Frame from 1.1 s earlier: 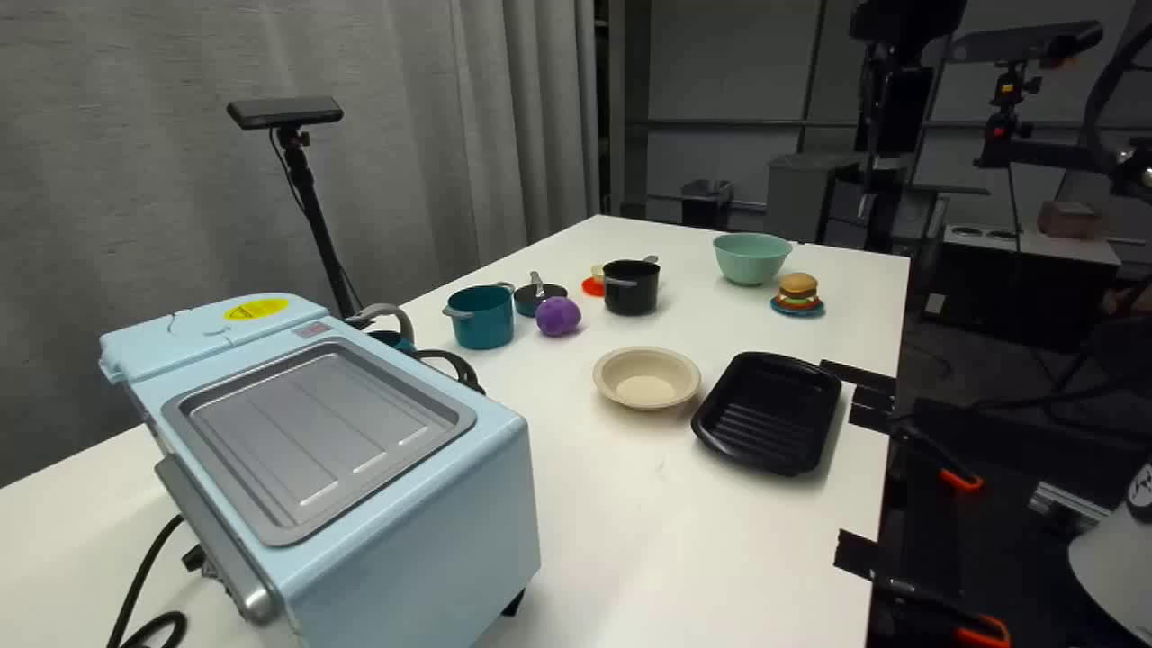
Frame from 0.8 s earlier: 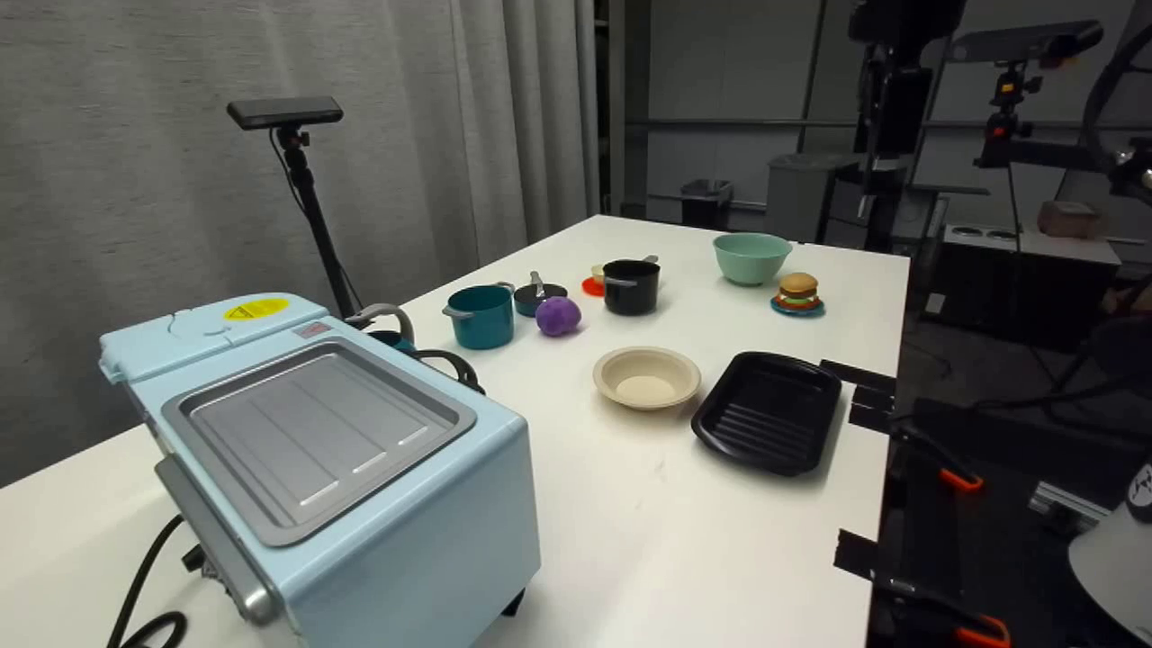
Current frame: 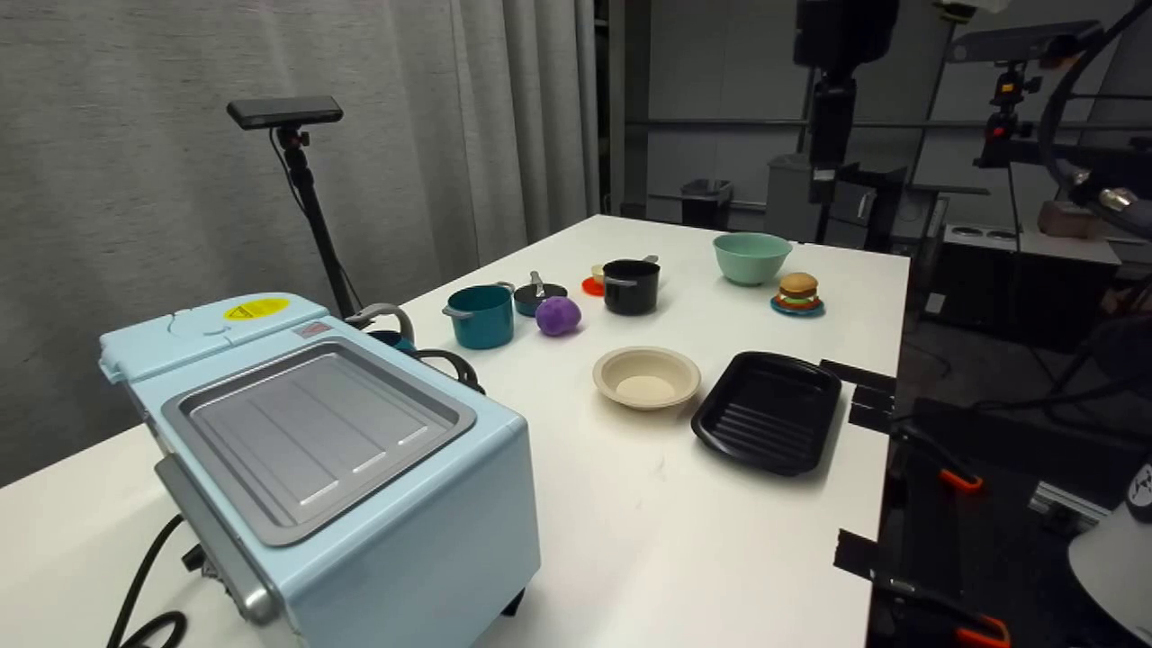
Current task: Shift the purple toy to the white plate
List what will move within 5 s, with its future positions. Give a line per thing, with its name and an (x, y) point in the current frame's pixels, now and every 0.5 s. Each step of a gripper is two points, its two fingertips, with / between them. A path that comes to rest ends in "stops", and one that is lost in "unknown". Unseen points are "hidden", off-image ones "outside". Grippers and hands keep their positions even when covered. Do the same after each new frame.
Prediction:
purple plush toy: (558, 317) (558, 317) (558, 317) (558, 317) (558, 317) (558, 317) (561, 317) (560, 312) (557, 265) (555, 223) (570, 264)
gripper: (825, 165)/(821, 199) (727, 188)/(707, 211) (637, 213)/(608, 233) (583, 254)/(552, 275) (575, 257)/(546, 281) (566, 290)/(538, 316) (577, 305)/(550, 332) (569, 306)/(555, 320) (561, 266)/(555, 271) (566, 213)/(560, 216) (576, 245)/(572, 247)

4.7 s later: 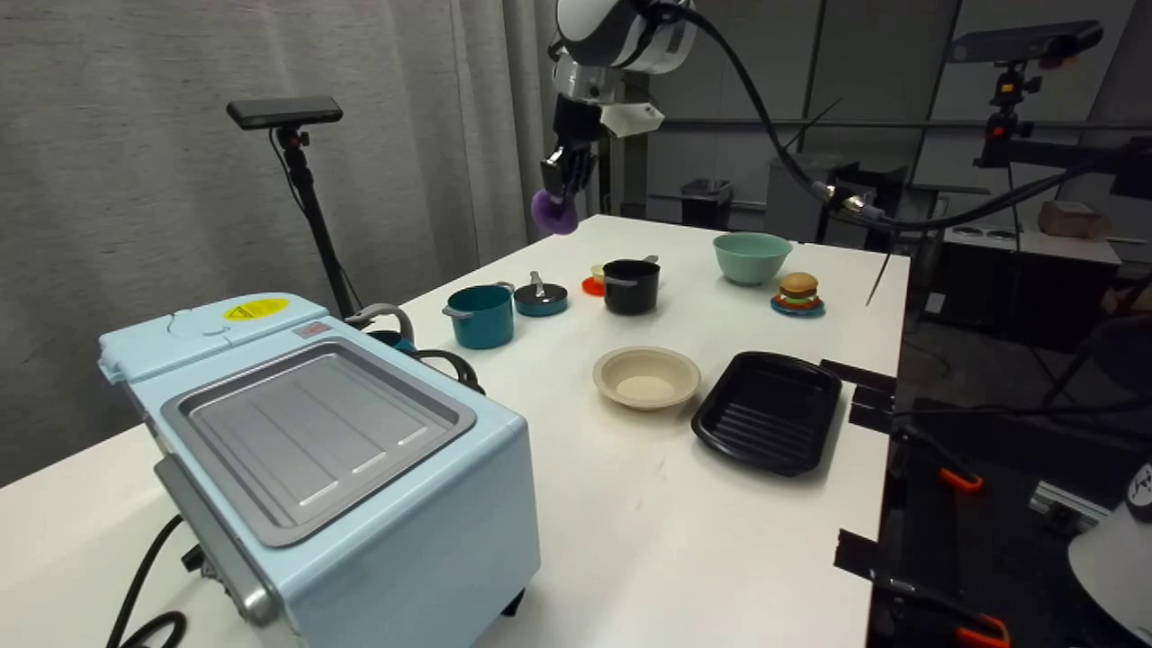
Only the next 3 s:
purple plush toy: (554, 212) (584, 310) (620, 343) (629, 384) (631, 380) (633, 365) (634, 356)
gripper: (564, 213)/(559, 215) (591, 305)/(587, 308) (629, 343)/(627, 349) (639, 384)/(636, 391) (647, 370)/(641, 382) (646, 334)/(626, 363) (653, 276)/(626, 302)

